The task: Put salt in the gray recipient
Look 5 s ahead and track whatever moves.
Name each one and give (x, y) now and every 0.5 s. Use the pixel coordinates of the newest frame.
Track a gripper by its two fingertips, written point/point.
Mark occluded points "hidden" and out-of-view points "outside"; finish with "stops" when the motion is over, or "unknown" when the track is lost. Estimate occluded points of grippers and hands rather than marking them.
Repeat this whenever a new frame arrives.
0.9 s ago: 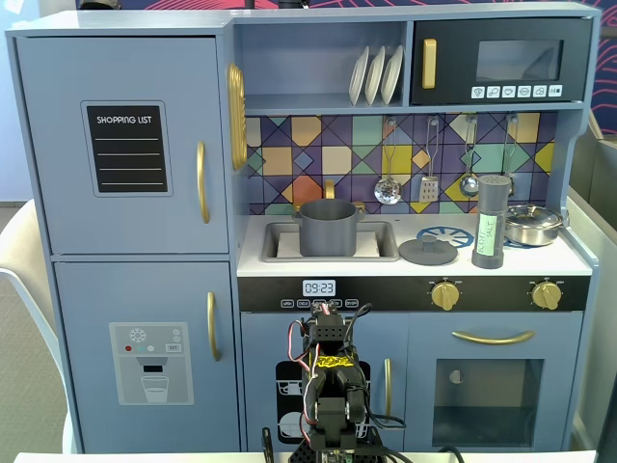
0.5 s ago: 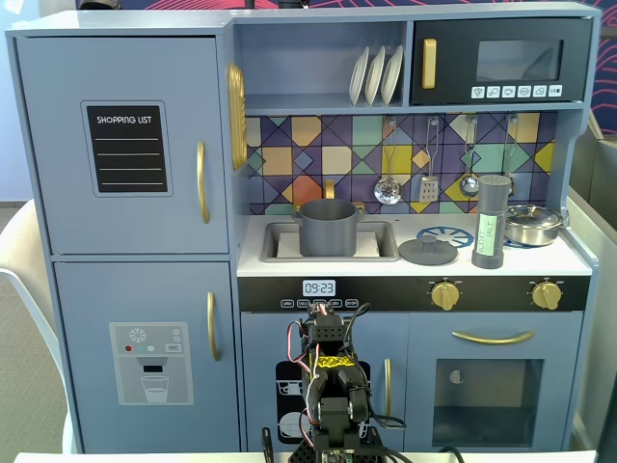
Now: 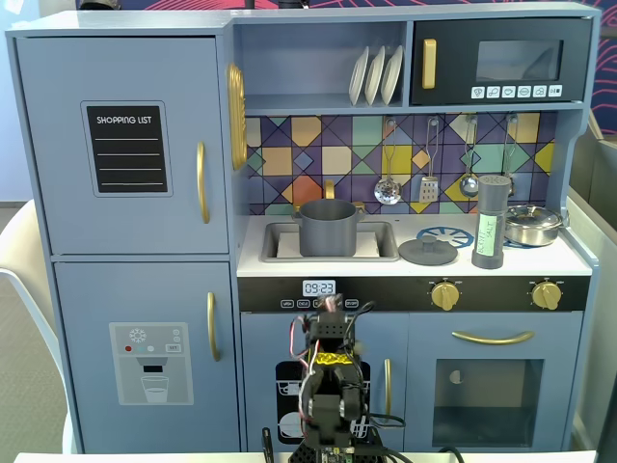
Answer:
gray salt shaker with green label: (491, 222) (491, 222) (491, 222) (491, 222) (469, 203) (443, 178) (375, 161) (324, 155) (301, 153) (312, 157) (307, 156)
black robot gripper: (330, 305)/(336, 305) (420, 262)/(433, 265) (461, 228)/(487, 236) (480, 216)/(513, 223) (461, 194)/(491, 205) (433, 169)/(458, 185) (371, 149)/(381, 174) (328, 141)/(322, 167) (310, 140)/(293, 164) (323, 147)/(301, 167) (319, 146)/(295, 166)

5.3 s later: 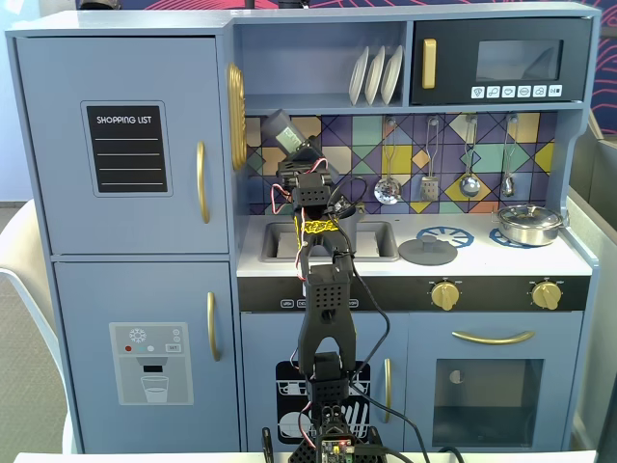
gray salt shaker with green label: (301, 149) (310, 176) (307, 167) (338, 155) (452, 178) (482, 207) (488, 214) (491, 220) stops
black robot gripper: (312, 139)/(290, 160) (322, 165)/(300, 185) (318, 155)/(297, 176) (342, 144)/(336, 167) (442, 173)/(468, 185) (474, 201)/(504, 205) (480, 207)/(511, 211) (481, 217)/(515, 223) (441, 235)/(470, 242) (371, 260)/(386, 264) (345, 282)/(357, 285)

